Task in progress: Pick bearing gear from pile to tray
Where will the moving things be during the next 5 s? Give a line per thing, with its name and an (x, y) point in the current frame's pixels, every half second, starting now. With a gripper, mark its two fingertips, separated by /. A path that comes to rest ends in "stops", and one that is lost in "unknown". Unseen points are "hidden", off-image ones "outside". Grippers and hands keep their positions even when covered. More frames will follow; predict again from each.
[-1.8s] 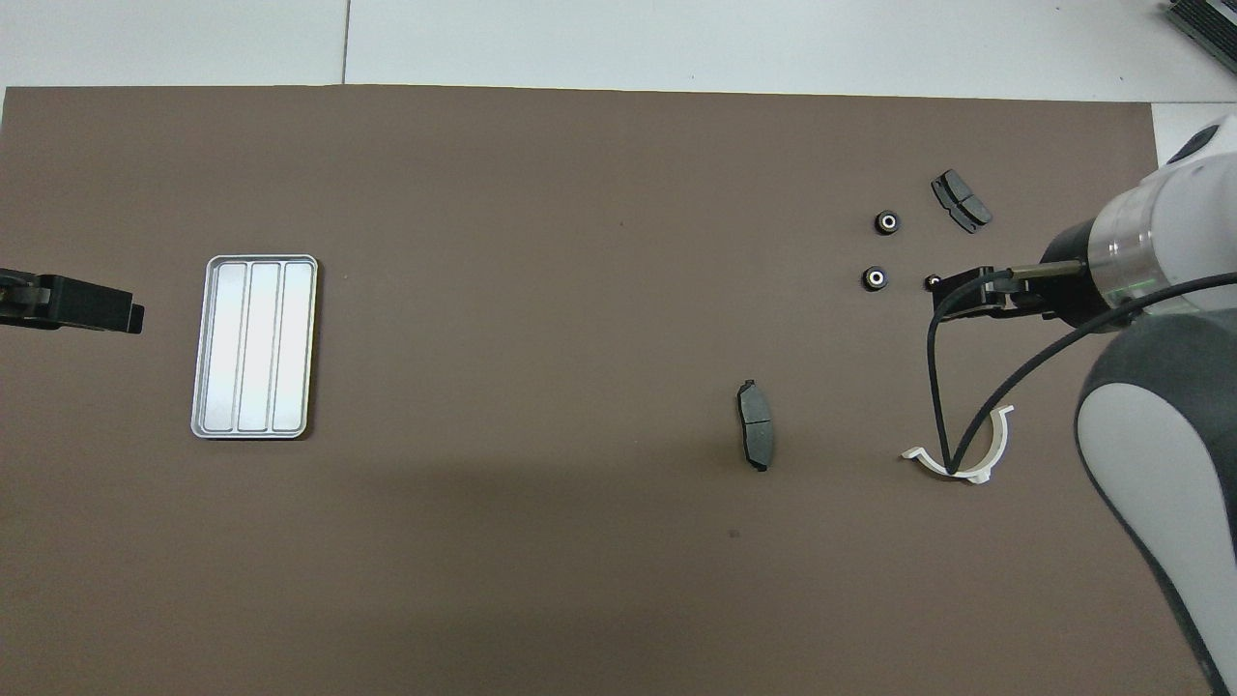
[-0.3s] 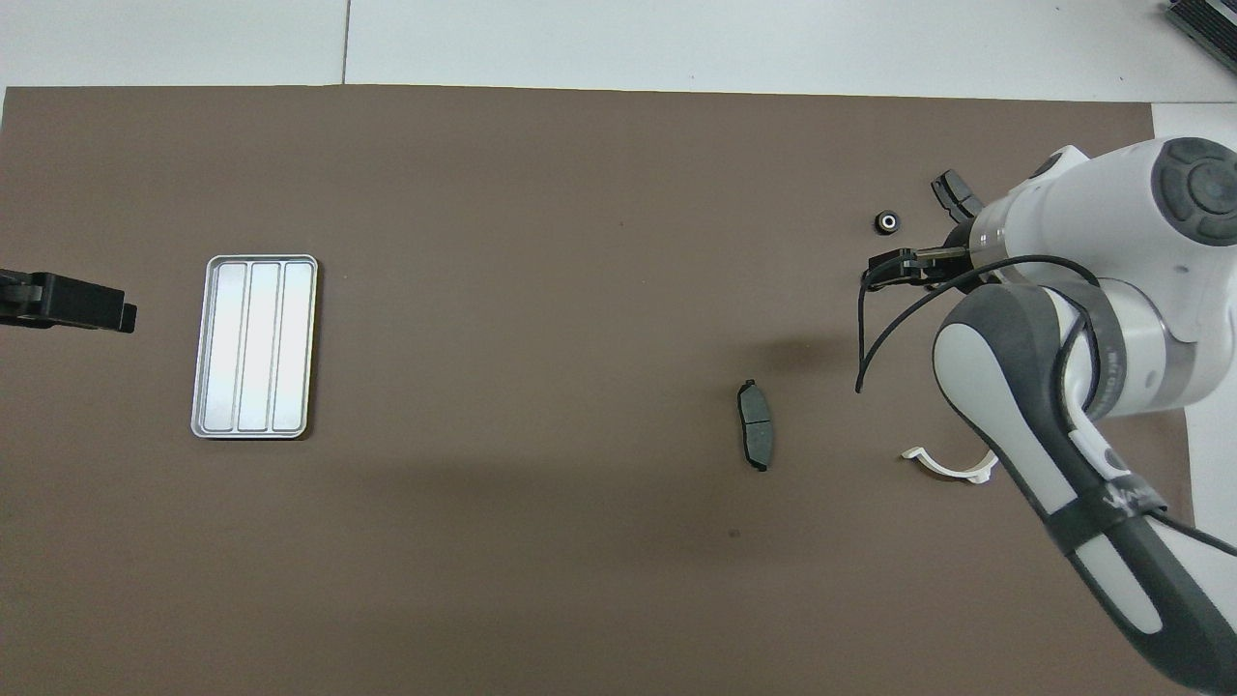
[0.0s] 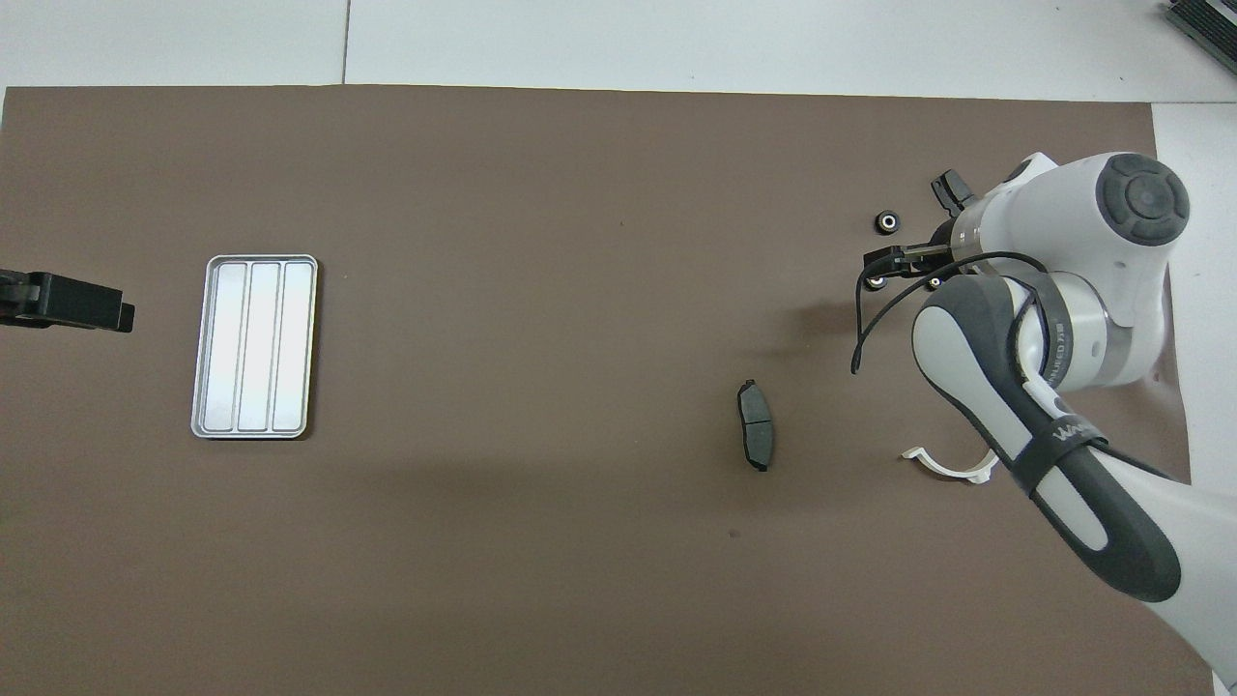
black bearing gear: (874, 278) (874, 278) hidden hidden hidden hidden hidden hidden (497, 334) hidden hidden
robot's left gripper: (126, 318)/(13, 312) (124, 318)/(12, 312) (121, 318)/(9, 313) (121, 318)/(8, 313) (126, 320)/(14, 314) (117, 321)/(9, 317) (140, 304)/(35, 306) (217, 284)/(126, 290) (396, 277)/(323, 297) (505, 313)/(441, 336) (516, 329)/(471, 346)
robot's right gripper: (942, 269)/(873, 273) (905, 277)/(849, 285) (899, 280)/(864, 285) (891, 282)/(867, 285) (857, 257)/(833, 263) (674, 276)/(648, 284) (545, 317)/(519, 325) (528, 329)/(472, 340) (644, 255)/(576, 263) (839, 195)/(772, 205) (911, 207)/(854, 216)

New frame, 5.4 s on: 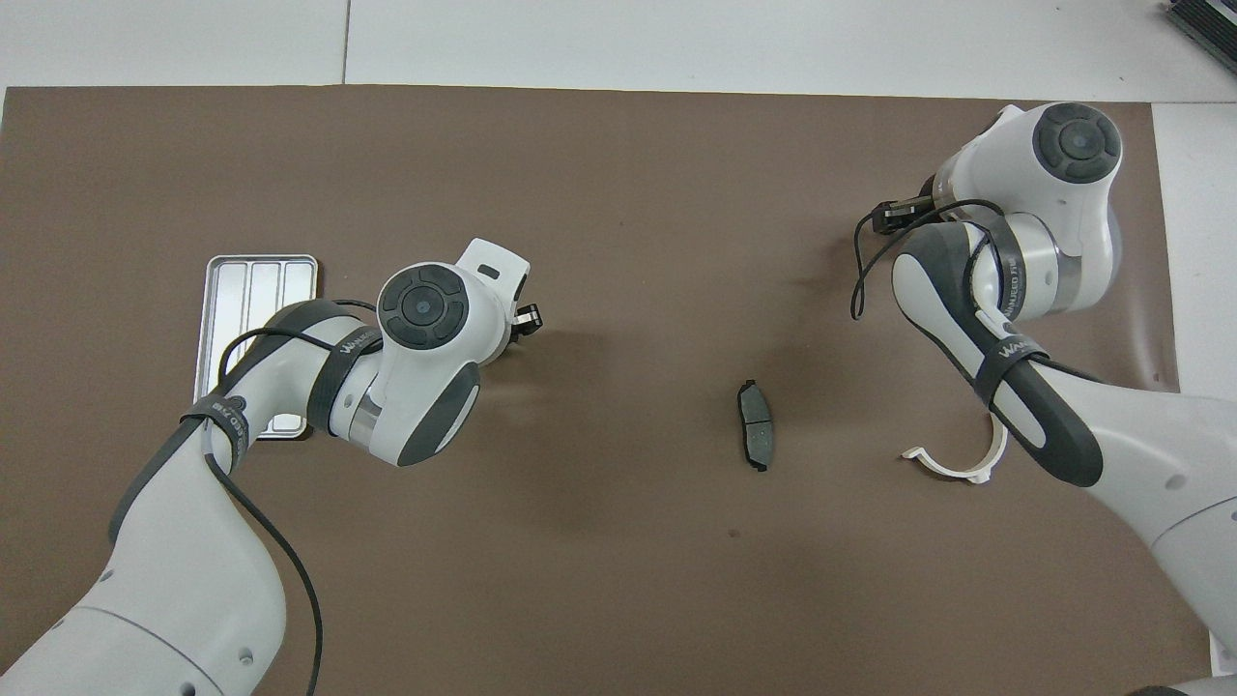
black bearing gear: (885, 222) hidden hidden hidden hidden hidden hidden hidden (497, 329) hidden hidden
robot's left gripper: (511, 333)/(479, 344) (445, 297)/(420, 305) (224, 321)/(196, 324) (271, 368)/(245, 370) (291, 358)/(231, 363) (250, 305)/(169, 310) (260, 269)/(169, 280) (326, 255)/(241, 272) (419, 253)/(346, 278) (529, 316)/(471, 348) (520, 323)/(479, 347)
robot's right gripper: (933, 221)/(884, 227) (913, 220)/(870, 226) (903, 223)/(872, 227) (899, 223)/(875, 226) (874, 212)/(851, 217) (700, 220)/(675, 224) (549, 278)/(523, 285) (515, 318)/(465, 329) (604, 257)/(545, 263) (804, 206)/(746, 216) (943, 224)/(886, 234)

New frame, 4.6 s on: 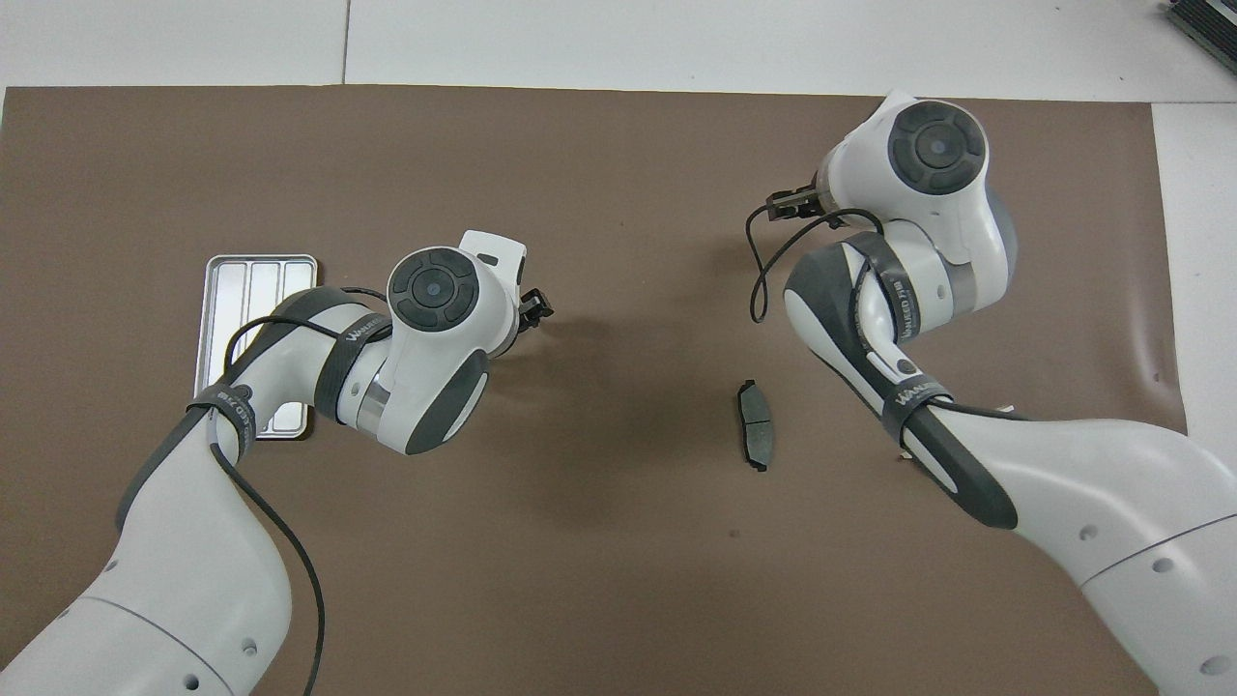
robot's left gripper: (528, 321)/(472, 353) (520, 323)/(478, 346) (516, 326)/(479, 345) (498, 321)/(476, 331) (335, 292)/(307, 301) (209, 347)/(183, 352) (240, 377)/(206, 380) (236, 342)/(163, 347) (275, 282)/(194, 298) (389, 264)/(316, 288) (509, 312)/(456, 332)
robot's right gripper: (843, 202)/(784, 212) (956, 236)/(900, 244) (953, 270)/(909, 272) (954, 284)/(919, 285) (944, 289)/(927, 290) (906, 268)/(890, 270) (713, 255)/(696, 260) (548, 296)/(531, 302) (507, 318)/(471, 327) (558, 274)/(494, 285) (718, 204)/(644, 207)

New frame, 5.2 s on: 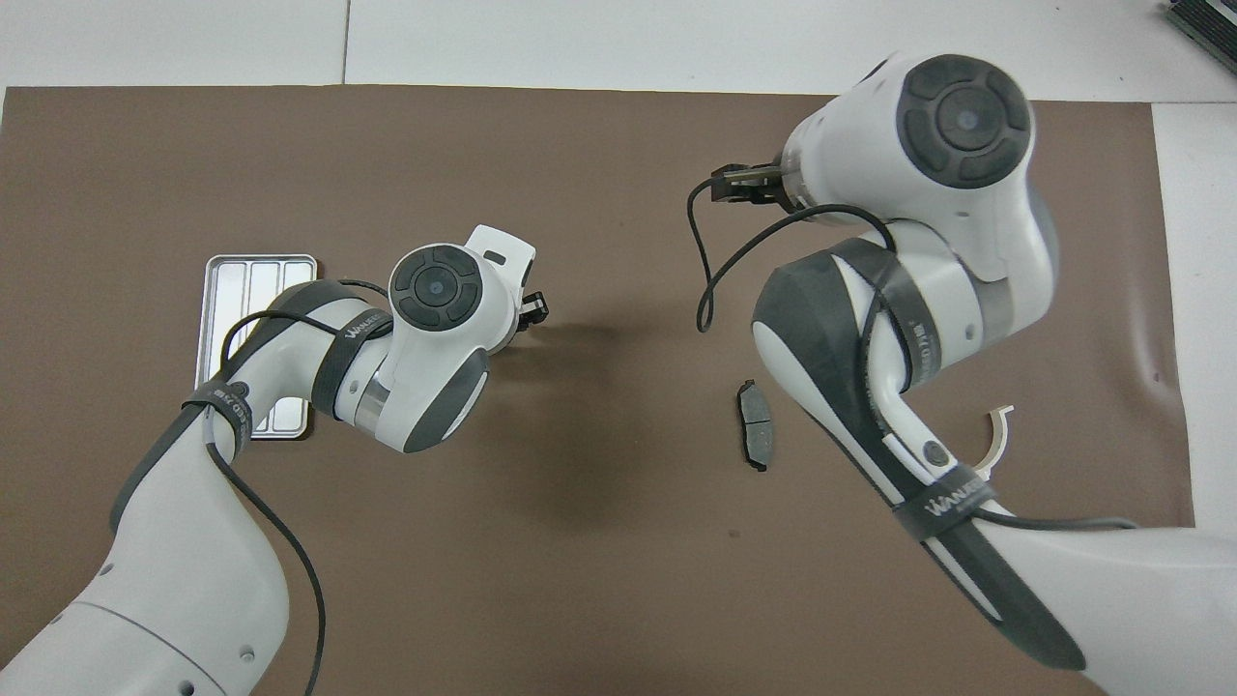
robot's left gripper: (518, 324)/(477, 340) (509, 321)/(474, 334) (500, 322)/(484, 328) (408, 279)/(391, 286) (238, 288)/(220, 292) (257, 318)/(233, 322) (282, 296)/(211, 303) (327, 321)/(247, 317) (255, 336)/(158, 336) (202, 316)/(95, 321) (170, 322)/(59, 324)
robot's right gripper: (817, 193)/(738, 194) (1006, 212)/(910, 208) (1021, 269)/(927, 259) (1023, 284)/(929, 274) (1051, 290)/(958, 276) (1121, 292)/(1025, 281) (1102, 294)/(1006, 286) stops

